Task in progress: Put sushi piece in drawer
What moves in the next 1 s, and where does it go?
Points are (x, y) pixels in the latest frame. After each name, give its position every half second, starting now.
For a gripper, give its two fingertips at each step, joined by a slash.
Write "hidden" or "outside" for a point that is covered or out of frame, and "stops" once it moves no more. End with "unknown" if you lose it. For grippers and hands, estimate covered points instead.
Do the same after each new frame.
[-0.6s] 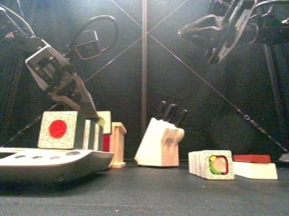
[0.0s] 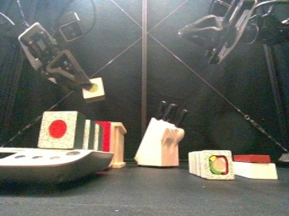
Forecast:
sushi piece with yellow-green center: (93, 90) (84, 110) (81, 116)
left gripper: (93, 86)/(89, 92) (83, 106)/(80, 110) (80, 113)/(77, 117)

